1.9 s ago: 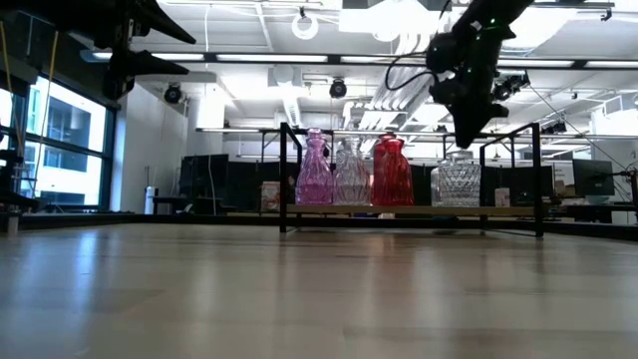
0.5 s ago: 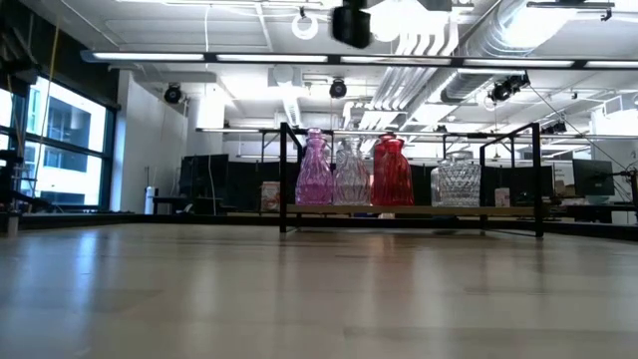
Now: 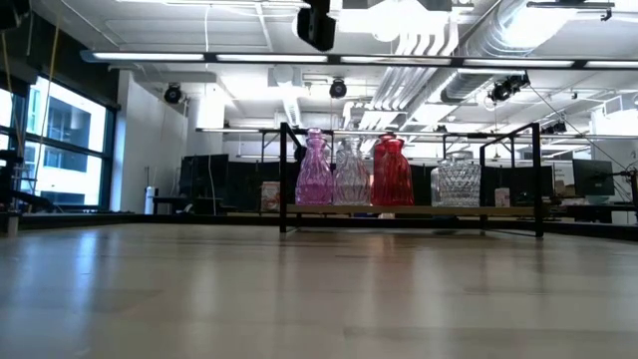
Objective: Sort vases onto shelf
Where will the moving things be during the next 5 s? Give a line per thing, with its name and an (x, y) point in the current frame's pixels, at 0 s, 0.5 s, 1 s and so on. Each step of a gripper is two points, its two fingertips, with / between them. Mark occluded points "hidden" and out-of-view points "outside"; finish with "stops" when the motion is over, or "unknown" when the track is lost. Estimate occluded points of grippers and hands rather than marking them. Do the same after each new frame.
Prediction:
robot's left gripper: outside outside outside outside outside (162, 230)/(162, 230) (148, 178)/(148, 178) (90, 61)/(90, 61) (71, 65)/(71, 65) (71, 65)/(71, 65) (77, 65)/(77, 65)
robot's right gripper: outside outside outside outside outside outside outside outside outside outside (260, 34)/(272, 61)

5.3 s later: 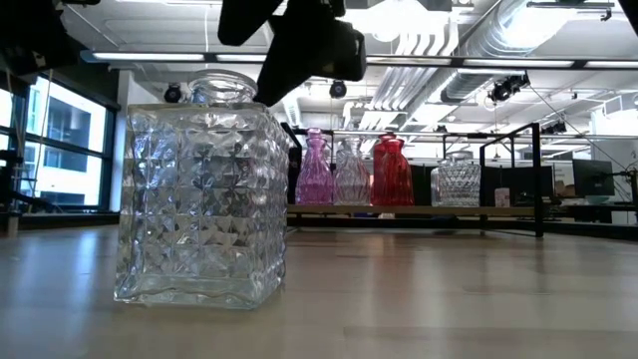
square clear textured glass vase: (202, 194) (224, 190) (245, 185) (299, 189) (375, 197) (420, 203) (419, 205) (418, 208) (418, 208) (422, 208) (426, 208)
robot's left gripper: (77, 65)/(77, 65) (78, 64)/(78, 64) (78, 63)/(78, 63) (83, 63)/(83, 63) (89, 63)/(89, 63) (91, 63)/(91, 63) (91, 63)/(91, 63) (87, 78)/(87, 78) (87, 77)/(87, 77) stops
robot's right gripper: (254, 47)/(277, 97) (239, 103)/(267, 145) (282, 165)/(284, 168) (360, 171)/(360, 171) (420, 120)/(420, 120) (427, 109)/(427, 109) (394, 62)/(394, 66) (427, 106)/(421, 117) (428, 133)/(423, 148) (411, 140)/(408, 153) (425, 166)/(423, 176)

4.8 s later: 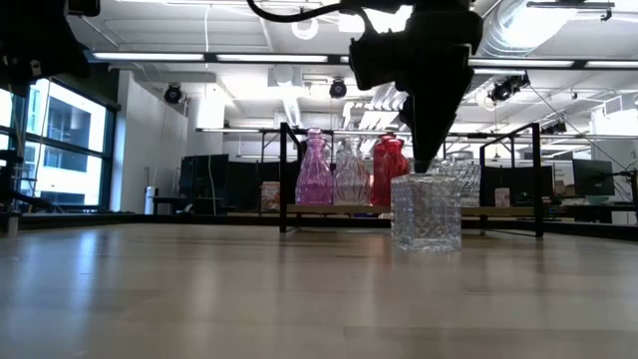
square clear textured glass vase: (426, 208) (430, 208) (438, 208) (461, 187) (484, 166) (487, 162) (477, 168) (472, 170) (469, 170) (469, 174) (469, 178)
robot's left gripper: (91, 76)/(91, 76) (91, 76)/(91, 76) (92, 76)/(92, 76) (92, 76)/(92, 76) (93, 74)/(93, 74) (96, 63)/(96, 63) (97, 63)/(97, 63) (102, 62)/(102, 62) (104, 62)/(104, 62) (105, 57)/(105, 57) (106, 57)/(106, 57)
robot's right gripper: (427, 162)/(424, 175) (434, 185)/(433, 188) (447, 181)/(447, 182) (468, 124)/(468, 124) (488, 118)/(488, 118) (483, 144)/(483, 144) (473, 149)/(473, 149) (471, 151)/(471, 151) stops

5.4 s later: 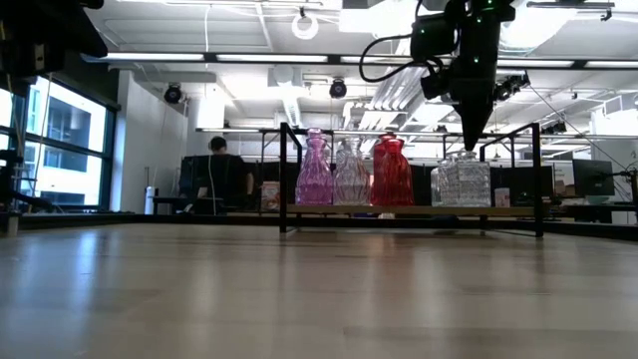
robot's left gripper: (106, 56)/(106, 56) (106, 55)/(106, 55) (106, 56)/(106, 55) (105, 56)/(105, 56) (105, 56)/(105, 56) (105, 56)/(105, 56) (108, 56)/(108, 56) (130, 65)/(130, 65) (146, 97)/(146, 96) (200, 115)/(200, 114) (202, 129)/(202, 129)
robot's right gripper: (468, 151)/(469, 151) (469, 157)/(470, 157) (470, 158)/(471, 157) (470, 158)/(471, 157) (471, 157)/(472, 156) (462, 144)/(463, 143) (448, 64)/(450, 66) (486, 4)/(487, 8) (548, 3)/(549, 8) (536, 19)/(536, 25) (555, 42)/(555, 47)

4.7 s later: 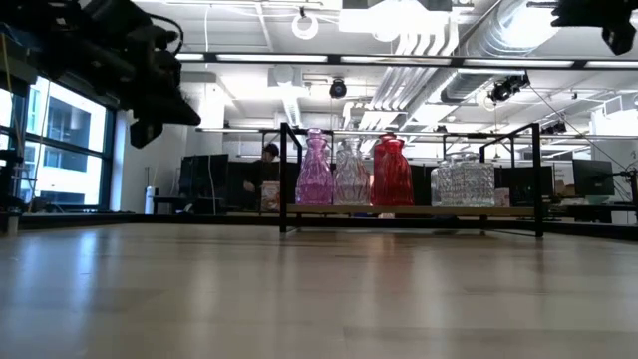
robot's left gripper: (200, 123)/(200, 122) (202, 132)/(202, 132) (199, 137)/(199, 137) (199, 138)/(199, 138) (199, 138)/(199, 138) (187, 122)/(187, 122) (175, 115)/(175, 115) (175, 96)/(175, 96) (171, 91)/(171, 91) stops
robot's right gripper: (548, 15)/(548, 21) (527, 41)/(526, 46) (502, 73)/(500, 78) (492, 91)/(491, 95) stops

